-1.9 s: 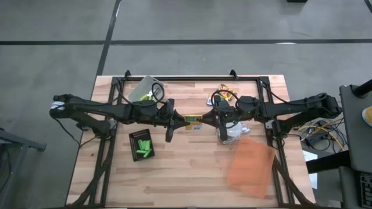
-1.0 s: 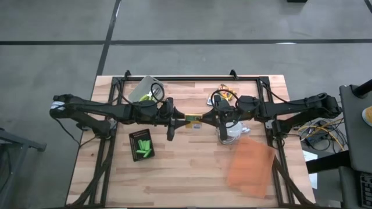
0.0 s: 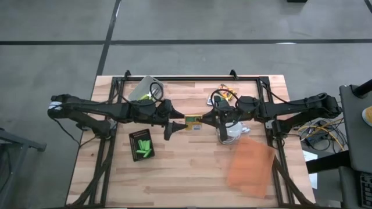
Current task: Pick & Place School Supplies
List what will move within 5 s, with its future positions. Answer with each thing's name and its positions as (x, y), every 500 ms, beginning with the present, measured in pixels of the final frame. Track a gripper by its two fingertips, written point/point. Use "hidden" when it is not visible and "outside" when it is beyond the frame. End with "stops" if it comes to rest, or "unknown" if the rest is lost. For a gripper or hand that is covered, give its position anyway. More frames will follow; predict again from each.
yellow crayon box: (194, 122) (213, 126) (252, 140) hidden hidden hidden hidden hidden hidden (255, 153) (255, 153)
robot's left gripper: (187, 117)/(188, 126) (179, 117)/(180, 126) (179, 118)/(181, 127) (179, 118)/(181, 127) (180, 118)/(181, 127) (180, 117)/(182, 126) (180, 117)/(182, 125) (180, 116)/(182, 125) (181, 114)/(183, 123) (182, 104)/(186, 110) (182, 98)/(185, 103)
robot's right gripper: (199, 120)/(199, 119) (214, 123)/(214, 122) (251, 136)/(252, 135) (260, 144)/(261, 143) (253, 153)/(253, 152) (253, 153)/(254, 151) (252, 155)/(255, 150) (253, 160)/(257, 153) (249, 156)/(254, 150) (241, 149)/(245, 142) (227, 120)/(233, 117)

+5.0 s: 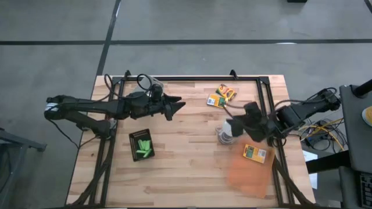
yellow crayon box: (217, 101) (217, 101) (217, 101) (217, 101) (217, 101) (217, 101) (217, 101) (217, 101) (217, 101) (216, 100) (216, 92)
robot's left gripper: (182, 98)/(185, 103) (179, 94)/(183, 97) (186, 90)/(190, 92) (194, 89)/(198, 91) (199, 86)/(203, 86) stops
robot's right gripper: (227, 120)/(233, 117) (226, 103)/(233, 104) (227, 97)/(234, 98) (223, 97)/(229, 99) (227, 100)/(233, 103) (224, 98)/(229, 101) (224, 102)/(229, 105) (221, 103)/(224, 105) (222, 103)/(223, 104) (222, 103)/(222, 103) (219, 91)/(219, 91)

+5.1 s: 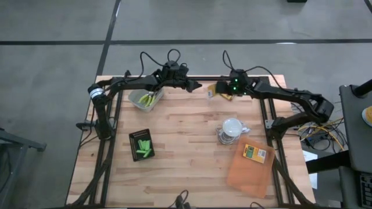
yellow crayon box: (216, 90) (222, 87) (237, 95) (249, 104) (254, 113) (257, 122) (248, 133) (239, 143) hidden hidden hidden
robot's left gripper: (198, 84)/(202, 86) (199, 86)/(201, 90) (195, 78)/(195, 86) (185, 66)/(184, 77) (179, 59)/(180, 71) (180, 61)/(181, 71) (180, 62)/(181, 71) stops
robot's right gripper: (218, 89)/(218, 89) (227, 85)/(227, 85) (242, 88)/(242, 88) (254, 98)/(254, 98) (261, 109)/(261, 109) (264, 117)/(264, 117) (251, 121)/(251, 121) (243, 137)/(243, 137) (247, 150)/(247, 150) (251, 151)/(251, 151) (248, 156)/(248, 156)

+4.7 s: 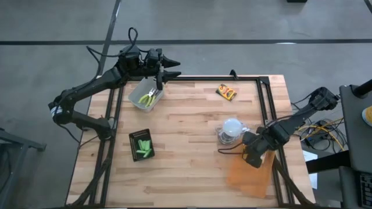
yellow crayon box: hidden hidden hidden (249, 155) (246, 158) (247, 159) (243, 159) (241, 157) stops
robot's right gripper: (251, 151)/(251, 151) (248, 156)/(248, 156) (252, 146)/(252, 146) (249, 152)/(249, 152) (248, 160)/(248, 160) (254, 153)/(254, 153) (248, 150)/(248, 150) (247, 149)/(247, 149) (248, 148)/(248, 148) (247, 149)/(248, 147) (249, 141)/(252, 138)

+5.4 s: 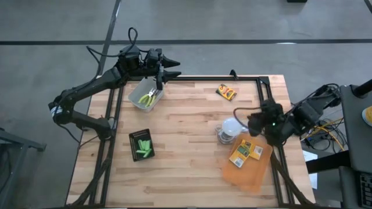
robot's left gripper: (180, 64)/(181, 73) (180, 64)/(181, 73) (180, 64)/(181, 73) (180, 64)/(181, 73) (180, 64)/(181, 73) (180, 64)/(181, 73) (180, 64)/(181, 73) (180, 64)/(181, 73) (180, 64)/(181, 73) (180, 64)/(181, 73) (182, 64)/(186, 66)
robot's right gripper: (248, 118)/(251, 116) (239, 98)/(243, 96) (225, 85)/(229, 86) (232, 78)/(236, 79) (236, 87)/(240, 89) (233, 90)/(236, 91) (234, 88)/(237, 89) (233, 86)/(235, 86) (232, 82)/(234, 83) (229, 81)/(230, 81) (226, 84)/(227, 83)

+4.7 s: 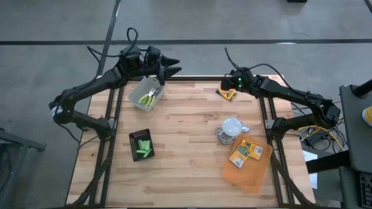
colorful yellow crayon box: (226, 92) (226, 92) (226, 92) (226, 92) (226, 93) (221, 97) (219, 99) (219, 99) (218, 101) (213, 105) (208, 109)
robot's left gripper: (179, 62)/(181, 69) (187, 70)/(191, 69) (196, 72)/(199, 70) (196, 73)/(199, 70) (196, 73)/(199, 70) (196, 72)/(199, 70) (195, 73)/(199, 72) stops
robot's right gripper: (229, 81)/(230, 81) (228, 82)/(228, 81) (231, 82)/(231, 82) (228, 87)/(228, 87) (226, 89)/(226, 89) (225, 92)/(225, 92) (213, 102)/(213, 102) (213, 98)/(213, 98) (224, 99)/(224, 99) (218, 106)/(218, 106) (207, 111)/(207, 111)

